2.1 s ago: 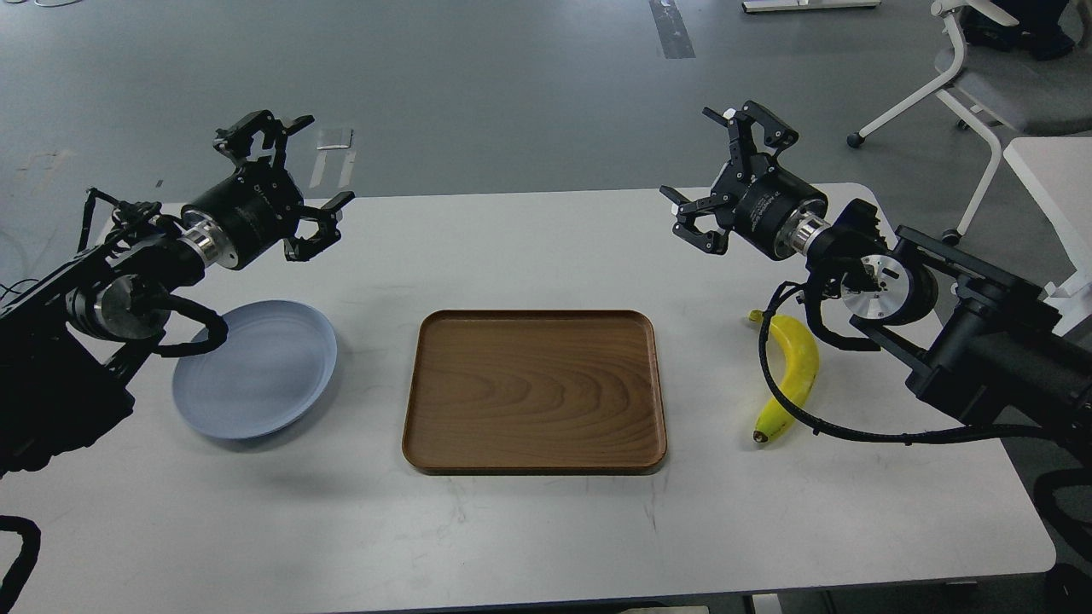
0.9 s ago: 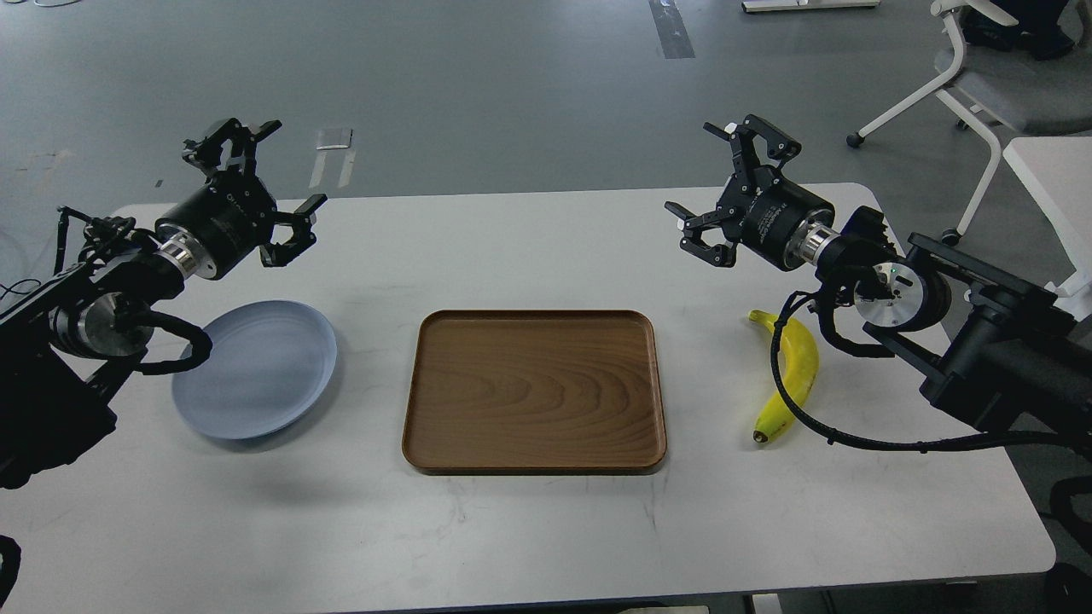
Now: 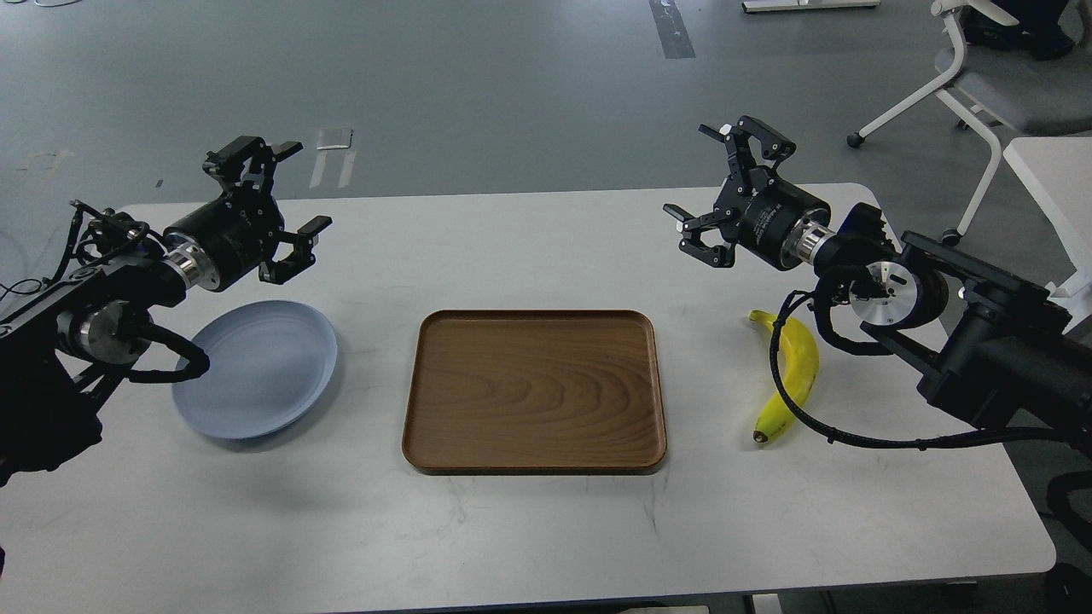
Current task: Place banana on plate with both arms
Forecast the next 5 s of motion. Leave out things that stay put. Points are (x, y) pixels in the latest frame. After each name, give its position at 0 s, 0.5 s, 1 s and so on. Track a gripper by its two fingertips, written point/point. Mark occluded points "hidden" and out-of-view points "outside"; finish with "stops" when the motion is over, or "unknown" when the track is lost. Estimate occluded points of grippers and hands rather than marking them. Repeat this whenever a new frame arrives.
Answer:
light blue plate: (256, 368) (256, 368) (256, 368) (256, 368) (256, 369) (256, 370) (328, 306) (484, 342) (537, 379) (536, 380) (534, 390)
robot's left gripper: (295, 148)/(323, 215) (285, 201)/(237, 213) (224, 300)/(166, 305) (207, 348)/(155, 358) (189, 367)/(185, 368) (188, 363)/(188, 363) (238, 261)/(238, 261) (458, 301)/(458, 301) (489, 341)/(489, 341) (489, 341)/(478, 338) (496, 329)/(452, 316)
robot's right gripper: (708, 133)/(673, 204) (711, 138)/(676, 208) (712, 140)/(677, 210) (712, 146)/(679, 216) (711, 149)/(679, 218) (713, 148)/(681, 218) (722, 143)/(689, 213) (748, 121)/(711, 191) (794, 95)/(750, 165) (804, 93)/(759, 163) (874, 52)/(822, 126)

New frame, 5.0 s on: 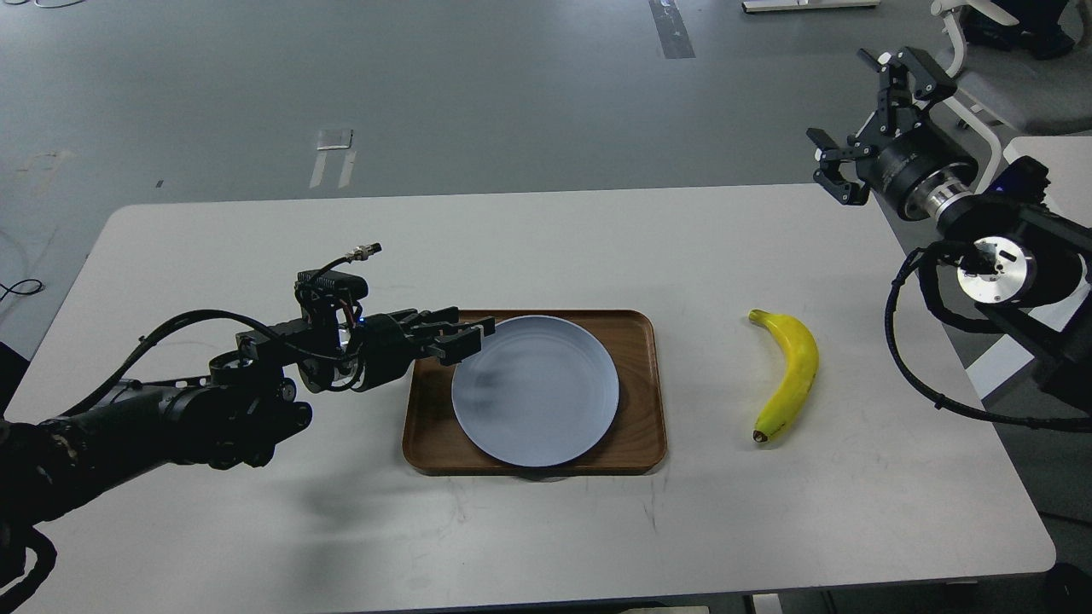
yellow banana: (792, 375) (792, 375) (792, 375) (792, 375) (796, 376) (814, 372) (727, 317) (622, 327) (556, 349) (550, 373) (543, 379)
robot's left gripper: (495, 325)/(451, 313) (381, 74)/(368, 128) (324, 66)/(334, 132) (333, 90)/(342, 153) (331, 113)/(337, 175) (326, 113)/(333, 175) (328, 121)/(335, 182) (305, 124)/(311, 185) (292, 125)/(299, 186) stops
robot's right gripper: (877, 48)/(826, 123) (828, 191)/(874, 196) (890, 199)/(921, 233) (832, 310)/(890, 331) (795, 354)/(831, 362) (830, 367)/(830, 367) (716, 299)/(716, 299) (604, 308)/(604, 308) (545, 330)/(545, 330) (529, 377)/(568, 333) (533, 230)/(587, 212)

